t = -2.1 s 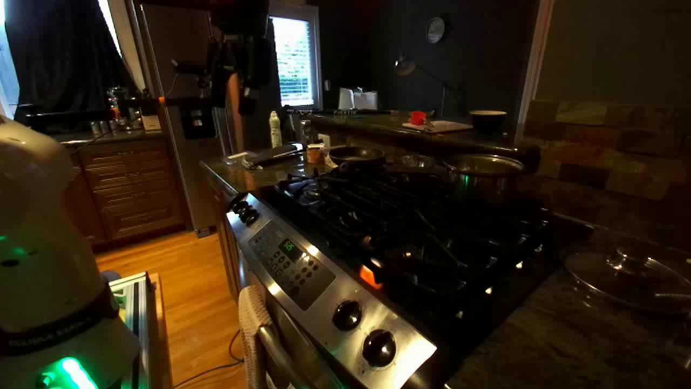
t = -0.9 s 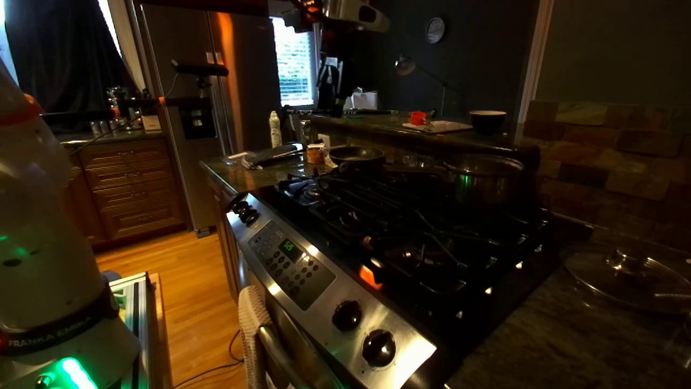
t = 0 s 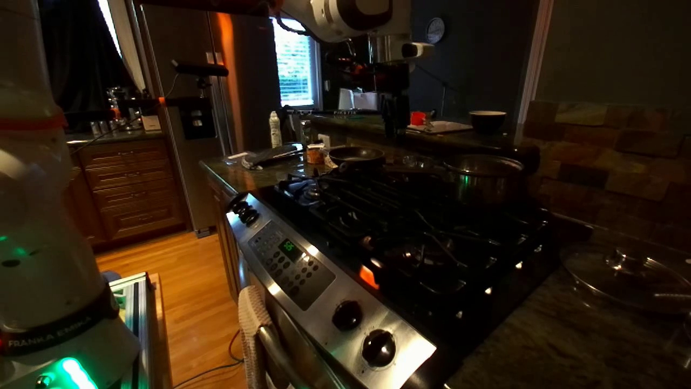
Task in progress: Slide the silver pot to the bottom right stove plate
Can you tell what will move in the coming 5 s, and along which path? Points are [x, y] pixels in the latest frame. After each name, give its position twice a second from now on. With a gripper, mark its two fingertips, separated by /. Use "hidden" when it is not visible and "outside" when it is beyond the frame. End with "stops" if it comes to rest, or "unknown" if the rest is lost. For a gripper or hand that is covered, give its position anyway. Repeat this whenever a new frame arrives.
gripper: [402, 145]/[391, 138] [406, 148]/[396, 141] [421, 156]/[411, 144] [442, 167]/[429, 155] [442, 174]/[430, 165] [447, 176]/[440, 171] [447, 180]/[440, 175] [448, 179]/[441, 174] [446, 176]/[441, 172] [437, 179]/[432, 176] [435, 178]/[431, 176]

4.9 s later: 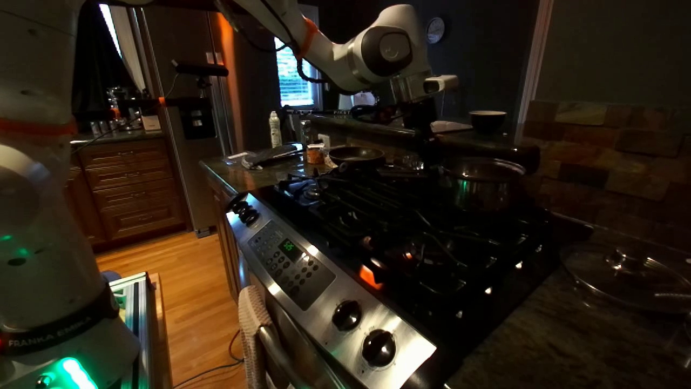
silver pot with long handle: [479, 183] [480, 184] [480, 184] [480, 185] [480, 185] [485, 182] [482, 184] [478, 189] [474, 194] [466, 198] [451, 202]
gripper: [436, 179]/[432, 176] [436, 180]/[428, 175] [425, 186]/[419, 181] [419, 184]/[416, 180] [419, 184]/[416, 180] [422, 178]/[420, 174] [419, 176]/[417, 172] [412, 178]/[410, 174] [405, 181]/[405, 177] [394, 187]/[395, 182] [373, 189]/[376, 185]

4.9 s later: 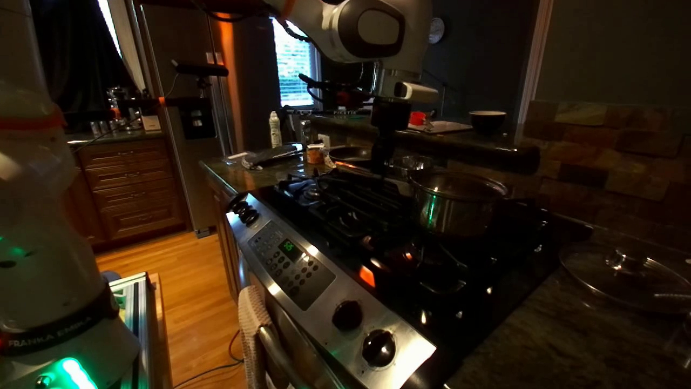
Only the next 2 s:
silver pot with long handle: [455, 201] [439, 203] [434, 207] stops
gripper: [378, 189]/[381, 185] [364, 190]/[368, 186] [354, 201]/[359, 197] [356, 201]/[360, 197] [358, 194]/[367, 187]

